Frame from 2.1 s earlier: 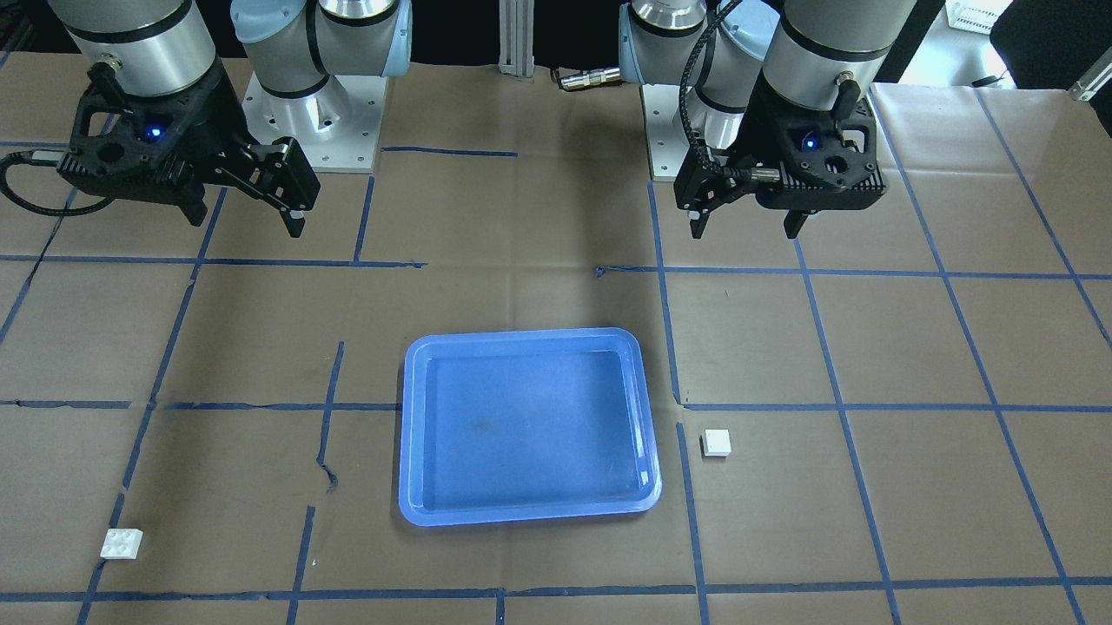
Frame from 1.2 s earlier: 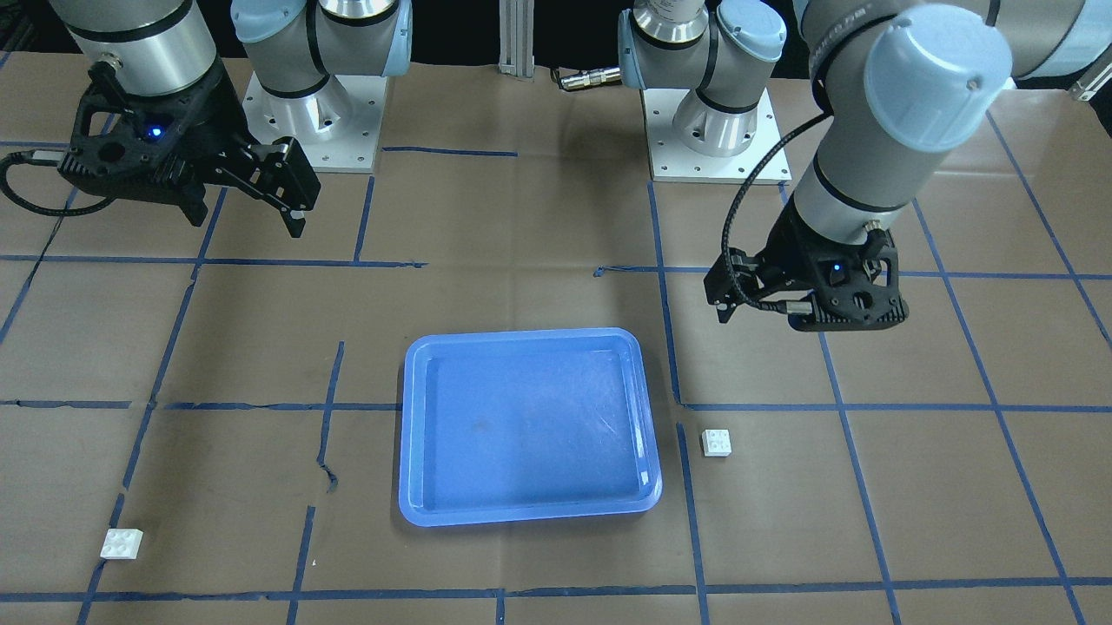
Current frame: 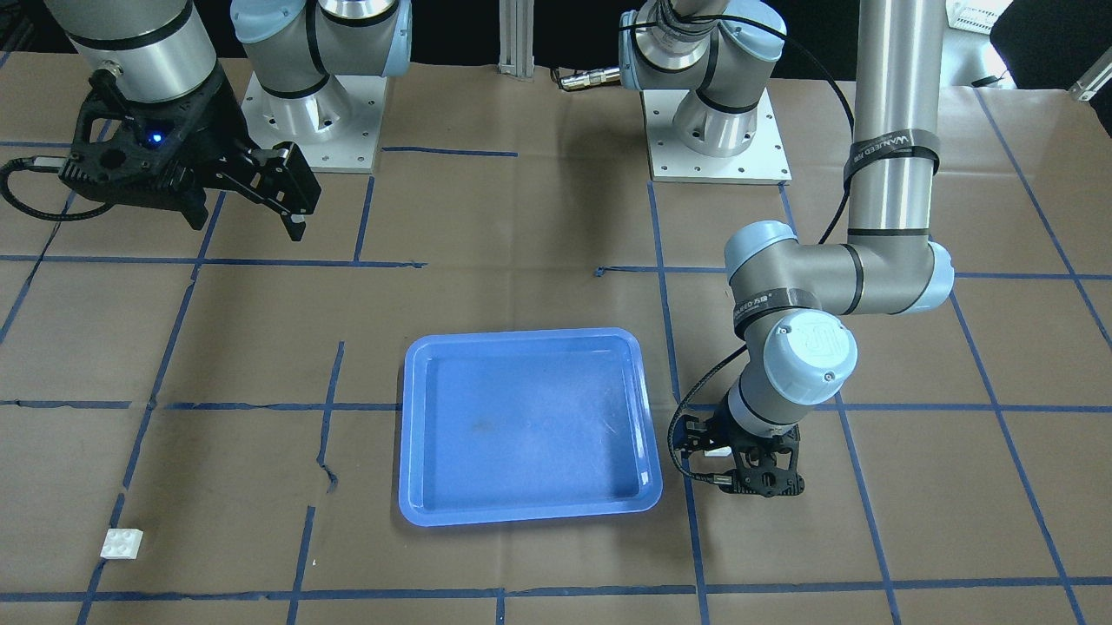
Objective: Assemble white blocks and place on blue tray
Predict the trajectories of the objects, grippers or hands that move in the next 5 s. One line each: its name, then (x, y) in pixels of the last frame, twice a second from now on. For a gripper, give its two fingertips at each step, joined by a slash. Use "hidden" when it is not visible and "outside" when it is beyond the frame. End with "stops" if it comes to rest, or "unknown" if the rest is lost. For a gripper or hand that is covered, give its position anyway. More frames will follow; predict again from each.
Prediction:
small white block: (716, 443) (716, 443) (700, 437) (642, 417) (583, 397) hidden hidden hidden hidden (537, 406) (537, 406)
robot's left gripper: (749, 454)/(687, 452) (739, 448)/(691, 447) (726, 446)/(702, 445) (697, 439)/(671, 432) (593, 409)/(575, 391) (559, 422)/(554, 400) (540, 421)/(538, 399) (535, 419)/(533, 397) (536, 428)/(532, 380) (593, 365)/(579, 306) (673, 263)/(639, 200)
robot's right gripper: (298, 236)/(208, 225) (293, 237)/(201, 233) (255, 246)/(161, 271) (166, 264)/(86, 324) (90, 319)/(47, 396) (47, 429)/(13, 513) (66, 482)/(40, 564) (103, 484)/(81, 562) (126, 492)/(101, 567) (136, 499)/(114, 573) (134, 508)/(114, 571)

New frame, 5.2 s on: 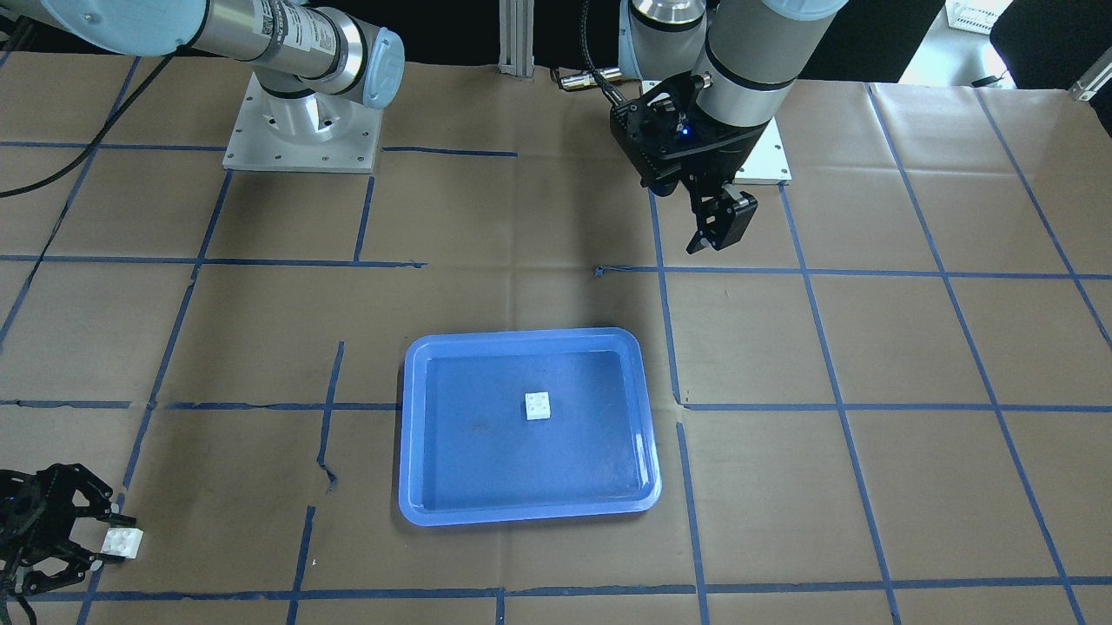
small white block: (122, 543) (110, 543) (183, 523) (308, 490) (433, 457) (491, 437) (506, 425) (512, 413) (515, 408) stops
robot's left gripper: (692, 248)/(649, 187) (729, 219)/(655, 184) (762, 202)/(677, 198) (779, 199)/(695, 201) (783, 202)/(700, 205) (784, 201)/(700, 205) (784, 199)/(700, 202) (786, 191)/(702, 194) (794, 190)/(710, 193) stops
robot's right gripper: (131, 517)/(115, 566) (121, 531)/(111, 560) (145, 520)/(135, 550) (299, 469)/(295, 498) (439, 441)/(438, 468) (499, 425)/(498, 449) (507, 413)/(506, 437) (513, 401)/(513, 423) (519, 395)/(519, 418) stops

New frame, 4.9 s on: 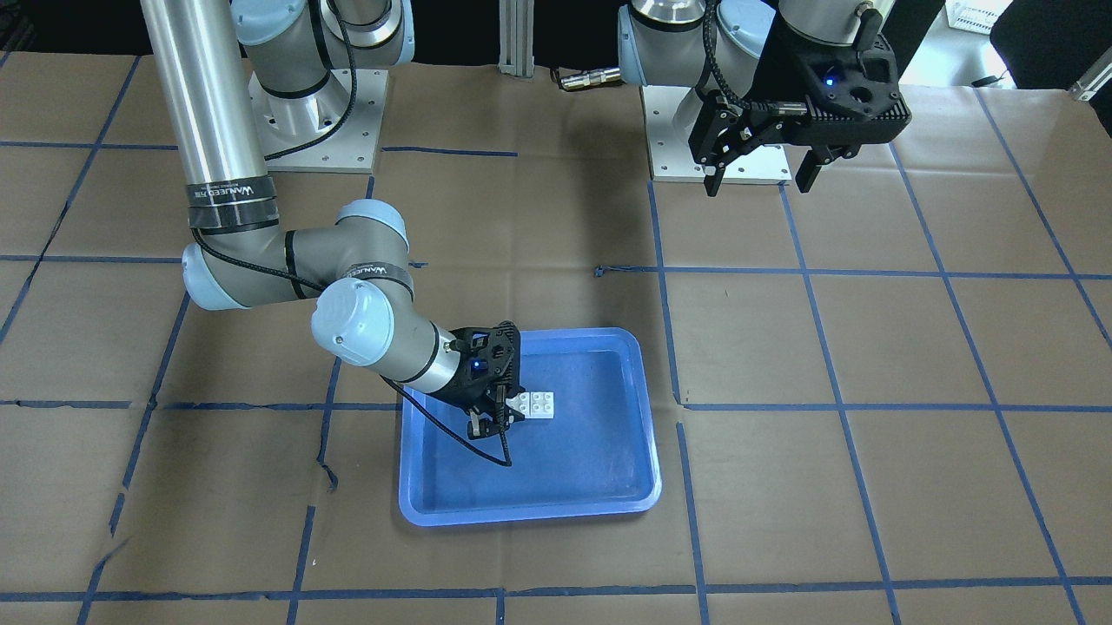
robot's right gripper: (521, 393)/(521, 415) (522, 393)/(521, 415) (522, 393)/(522, 415) (523, 390)/(522, 416) (523, 388)/(522, 418) (523, 384)/(521, 421) (518, 371)/(512, 431) (488, 364)/(462, 429) (426, 354)/(370, 411) (327, 325)/(245, 364) (272, 265)/(175, 280)

